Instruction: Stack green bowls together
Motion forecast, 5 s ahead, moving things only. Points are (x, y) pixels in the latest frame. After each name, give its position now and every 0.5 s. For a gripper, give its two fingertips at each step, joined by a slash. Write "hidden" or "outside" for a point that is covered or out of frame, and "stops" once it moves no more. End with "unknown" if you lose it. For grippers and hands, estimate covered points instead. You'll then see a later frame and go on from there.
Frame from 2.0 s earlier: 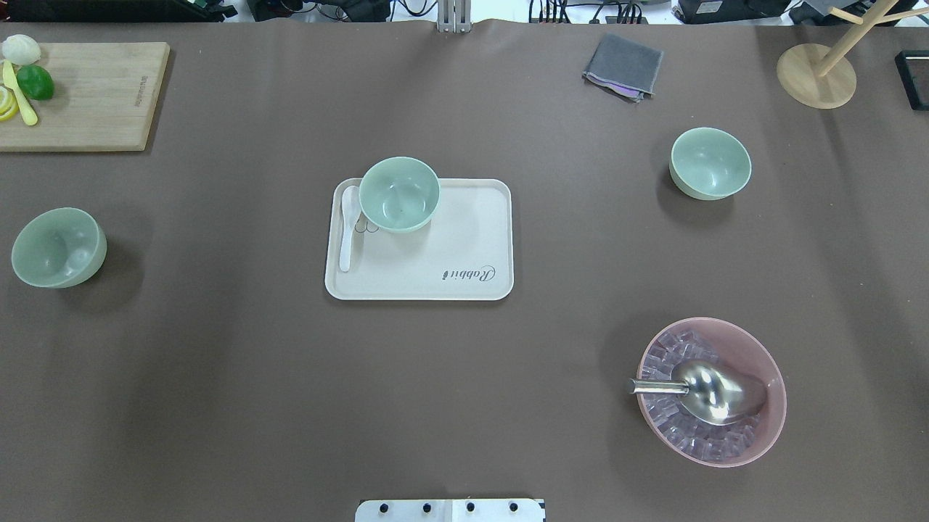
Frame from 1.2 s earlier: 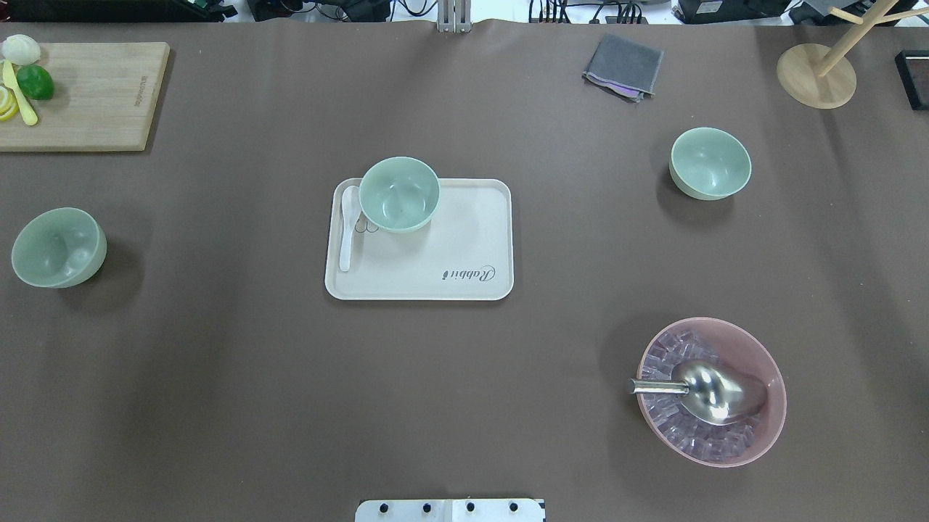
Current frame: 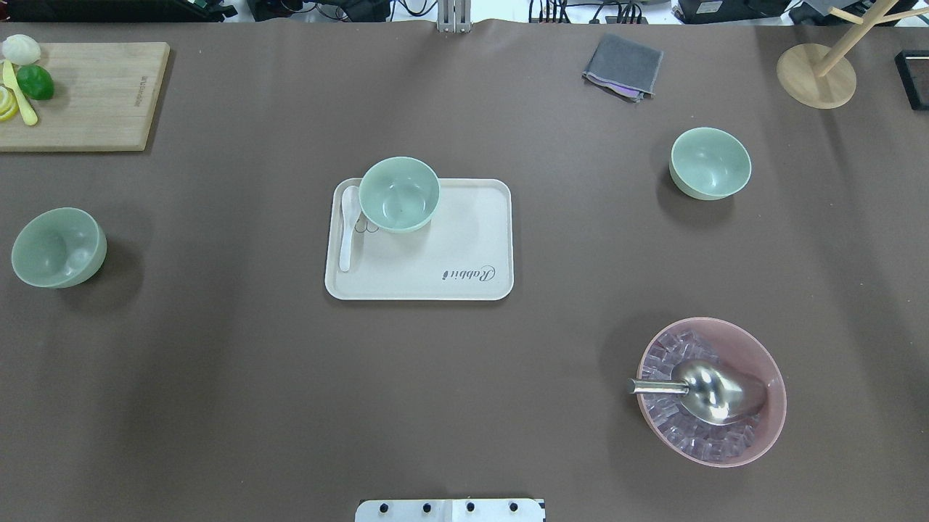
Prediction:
pale green bowl: (60, 248) (60, 248) (60, 248) (60, 248) (60, 248) (60, 248) (60, 248) (60, 248) (61, 247) (67, 244) (81, 230)
robot's left gripper: outside outside outside outside outside outside/(28, 215) outside/(35, 232) (6, 241)/(29, 239) (17, 245)/(28, 244) (26, 247)/(28, 247) (44, 236)/(46, 235)

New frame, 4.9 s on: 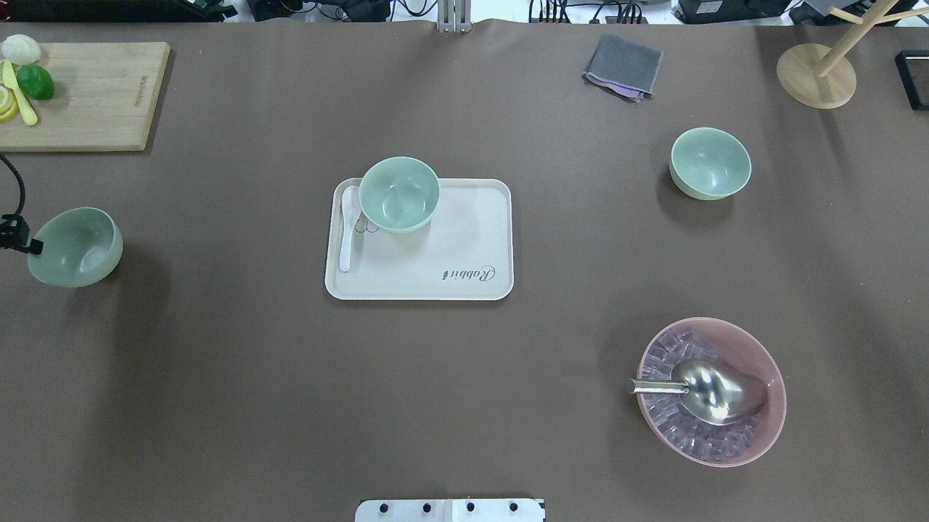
pale green bowl: (76, 246) (94, 190) (123, 149) (167, 133) (211, 121) (252, 122) (293, 123) (313, 123) stops
robot's left gripper: (40, 247)/(42, 246) (54, 198)/(56, 197) (77, 161)/(79, 160) (104, 140)/(107, 139) (177, 136)/(180, 135) (245, 133)/(247, 132) (269, 141)/(271, 140) stops
robot's right gripper: outside (914, 171)/outside (846, 152)/(901, 144) (778, 139)/(829, 132) (745, 143)/(794, 138) (729, 156)/(777, 151) (725, 164)/(766, 161) (733, 169)/(748, 168) stops

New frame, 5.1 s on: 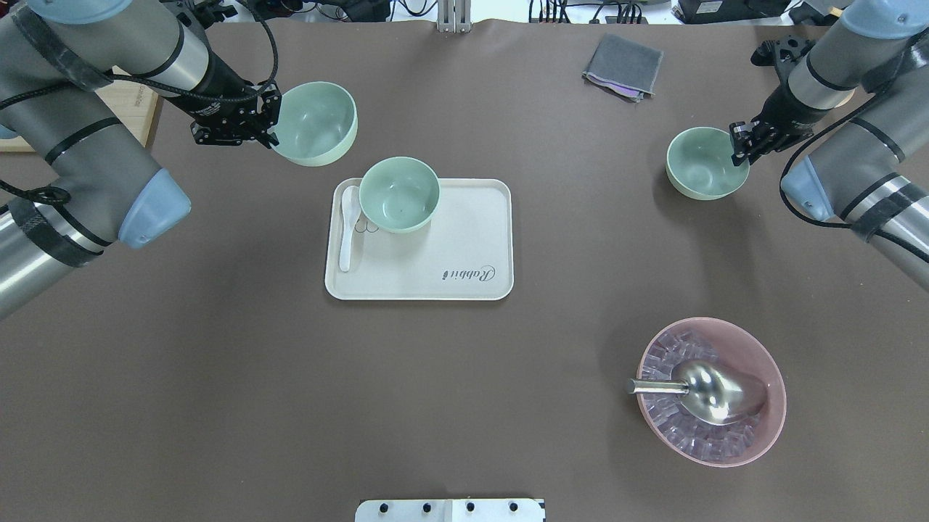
pale green bowl: (314, 123) (314, 123) (314, 124) (335, 132) (360, 142) (383, 151) (392, 159) (396, 171) (398, 183) (400, 188) (402, 190)
pale green bowl: (707, 162) (704, 164) (705, 160) (699, 150) (691, 139) (683, 129) stops
robot's left gripper: (272, 143)/(274, 141) (272, 143)/(274, 141) (271, 144)/(274, 142) (289, 157)/(291, 155) (330, 171)/(332, 170) (342, 168)/(344, 167) (348, 175)/(350, 174) (353, 192)/(356, 192) (355, 200)/(357, 199) stops
robot's right gripper: (731, 166)/(742, 165) (736, 165)/(739, 164) (737, 161)/(739, 161) (730, 148)/(732, 148) (718, 138)/(720, 138) stops

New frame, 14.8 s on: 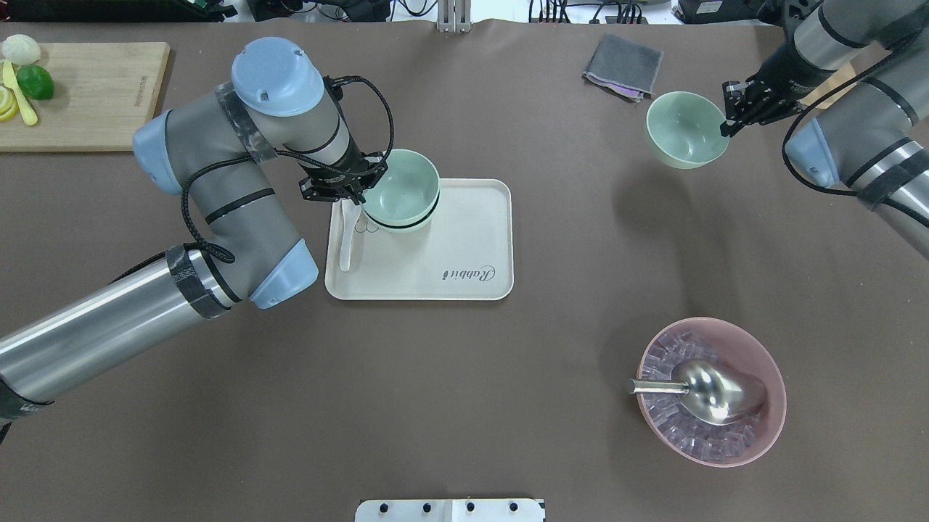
pale green bowl: (688, 130) (688, 130) (688, 130) (689, 130) (690, 130) (690, 130) (679, 125) (662, 117) (630, 106) (536, 105) (468, 138)
robot's left gripper: (358, 199)/(360, 198) (357, 200)/(360, 199) (358, 200)/(360, 199) (360, 200)/(362, 200) (360, 201)/(362, 200) (354, 203)/(373, 195) (334, 201)/(384, 181) (296, 182)/(348, 163) (229, 170)/(284, 159) (209, 172)/(264, 163) (202, 173)/(258, 164)
robot's right gripper: (720, 136)/(722, 137) (720, 137)/(722, 137) (721, 137)/(723, 137) (721, 137)/(723, 137) (721, 137)/(723, 137) (721, 137)/(723, 137) (717, 134)/(719, 134) (702, 126)/(704, 126) (653, 111)/(656, 112) (580, 112)/(583, 112) (508, 152)/(511, 153)

